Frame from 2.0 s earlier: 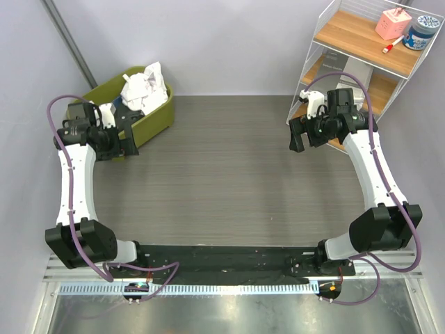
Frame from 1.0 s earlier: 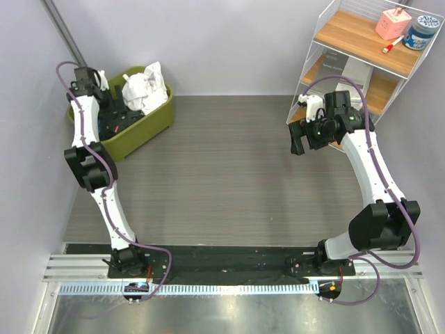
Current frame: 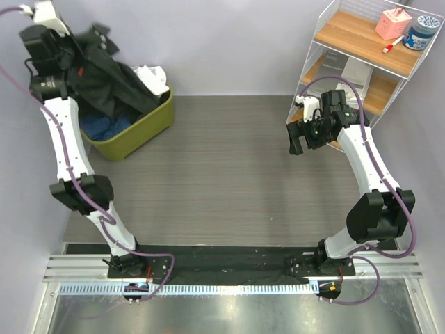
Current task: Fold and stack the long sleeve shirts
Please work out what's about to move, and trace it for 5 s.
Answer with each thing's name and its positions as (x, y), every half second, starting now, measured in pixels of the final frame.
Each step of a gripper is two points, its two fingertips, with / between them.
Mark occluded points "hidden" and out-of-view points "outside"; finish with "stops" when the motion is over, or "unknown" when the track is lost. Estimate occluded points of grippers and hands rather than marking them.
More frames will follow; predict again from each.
dark pinstriped shirt: (108, 78) (94, 59) (149, 51) (177, 84) (198, 130) (219, 176) (220, 179) (223, 177) (229, 174) stops
white shirt: (147, 83) (145, 91) (139, 92) stops
robot's left gripper: (82, 46)/(83, 46) outside outside outside (203, 131)/(216, 145) (173, 186)/(184, 201) (148, 175)/(165, 178) (151, 178)/(166, 188) (194, 183)/(199, 206) (234, 197)/(233, 222) (236, 206)/(234, 222)
robot's right gripper: (291, 152)/(312, 144) (290, 150)/(311, 142) (290, 148)/(311, 140) (291, 147)/(312, 139) (293, 152)/(313, 142) (257, 182)/(267, 163) (219, 201)/(217, 185) (210, 156)/(210, 156) (240, 155)/(240, 155) (235, 145)/(235, 145) (237, 150)/(237, 150)

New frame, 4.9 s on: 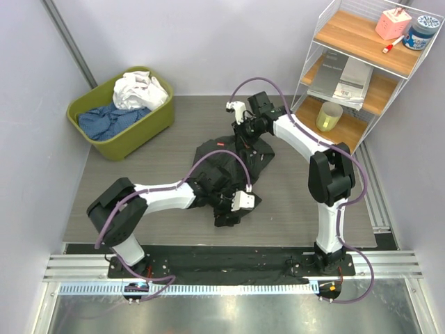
dark pinstriped shirt: (229, 173) (228, 166) (227, 162) (224, 163) (224, 161) (224, 159) (228, 158) (236, 157) (243, 156) (246, 150) (243, 164)
robot's left gripper: (236, 203)/(234, 225) (236, 207)/(236, 207) (210, 110)/(210, 110) (207, 113)/(207, 113) (205, 108)/(205, 108) (201, 106)/(201, 106) (240, 155)/(241, 160) (184, 180)/(198, 185) (198, 180)/(215, 181) (191, 162)/(191, 162) (201, 164)/(201, 164)
robot's right gripper: (237, 148)/(237, 148) (244, 168)/(244, 168) (258, 166)/(269, 155) (250, 177)/(260, 168) (230, 169)/(239, 165) (227, 157)/(228, 157) (251, 136)/(251, 136) (260, 125)/(260, 125) (261, 116)/(261, 116) (271, 106)/(271, 106) (303, 104)/(303, 104)

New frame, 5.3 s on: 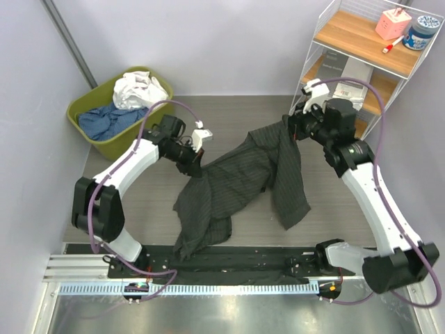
dark pinstriped shirt: (240, 184) (240, 185) (240, 185) (240, 185) (229, 154) (228, 154) (235, 180) (238, 198) (232, 199) (228, 199) (228, 199)
robot's left gripper: (201, 174)/(201, 175) (184, 191)/(188, 198) (188, 190)/(191, 196) (189, 197)/(190, 198) (172, 148)/(172, 148) (135, 90)/(135, 90) (72, 114)/(72, 115) (139, 120)/(139, 120) (154, 126)/(167, 134) (166, 156)/(181, 170) (168, 164)/(182, 179)
robot's right gripper: (287, 120)/(287, 120) (290, 122)/(290, 122) (289, 123)/(289, 123) (290, 123)/(290, 123) (301, 109)/(301, 109) (336, 55)/(336, 55) outside (328, 92)/(328, 92) (279, 108)/(295, 99) (297, 162)/(312, 156) (300, 185)/(317, 180)

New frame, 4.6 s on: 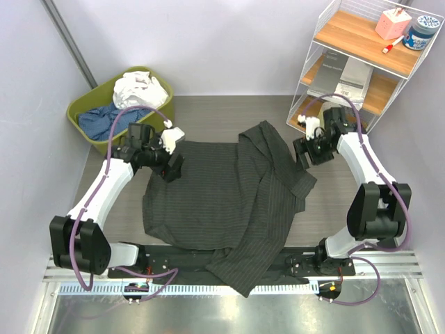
dark pinstriped shirt: (228, 199) (228, 198) (227, 198) (227, 197) (227, 195) (227, 193) (229, 185) (230, 177) (233, 178) (234, 178) (238, 180)
robot's left gripper: (166, 161)/(181, 175) (168, 165)/(181, 179) (167, 165)/(181, 179) (166, 164)/(181, 177) (168, 165)/(181, 177) (162, 189)/(172, 199) (155, 167)/(166, 176) (158, 185)/(167, 194) (147, 208)/(153, 219) (151, 188)/(158, 200) (150, 218)/(154, 228)
robot's right gripper: (298, 170)/(313, 164) (300, 186)/(316, 181) (306, 171)/(306, 171) (252, 79)/(252, 79) (271, 148)/(283, 141) (285, 202)/(291, 196) (296, 175)/(305, 168) (287, 180)/(295, 172) (293, 191)/(301, 185) (295, 194)/(302, 188) (300, 205)/(307, 198)

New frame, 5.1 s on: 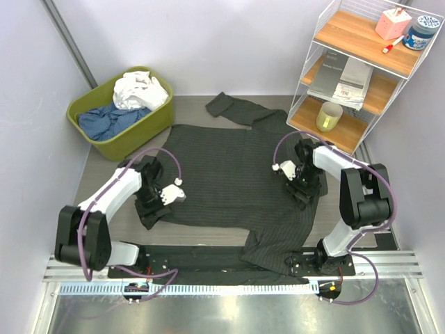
robot's left gripper: (146, 217)/(150, 228) (162, 185)/(168, 194) (149, 211)/(151, 224) (164, 186)/(170, 196) (155, 197)/(160, 207) (159, 192)/(165, 205) (154, 207)/(160, 222) (154, 209)/(158, 225) (159, 220)/(158, 236) (159, 226)/(159, 226) (156, 222)/(156, 222)
robot's right gripper: (302, 209)/(309, 201) (297, 194)/(304, 186) (300, 206)/(306, 198) (294, 191)/(301, 184) (292, 193)/(299, 187) (299, 192)/(305, 183) (302, 241)/(300, 229) (295, 239)/(294, 234) (293, 230)/(293, 230) (294, 227)/(294, 227) (296, 223)/(296, 223)

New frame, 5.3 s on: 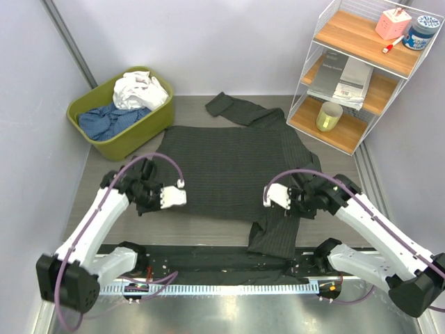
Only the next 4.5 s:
dark pinstriped shirt: (237, 174) (237, 167) (237, 166) (237, 166) (237, 166) (237, 166) (237, 164) (236, 161) stops
robot's left gripper: (155, 209)/(155, 209) (163, 186)/(163, 186) (166, 176)/(166, 176) (165, 184)/(166, 188) (165, 164)/(173, 185) (164, 177)/(174, 197) (161, 176)/(172, 196) (165, 174)/(174, 195) (171, 171)/(180, 190) (170, 171)/(181, 190)
robot's right gripper: (297, 212)/(297, 212) (293, 180)/(293, 180) (293, 177)/(293, 177) (291, 181)/(292, 180) (291, 196)/(294, 183) (283, 242)/(279, 224) (278, 234)/(278, 234) (272, 176)/(272, 176) (275, 166)/(279, 154) (275, 211)/(283, 203)

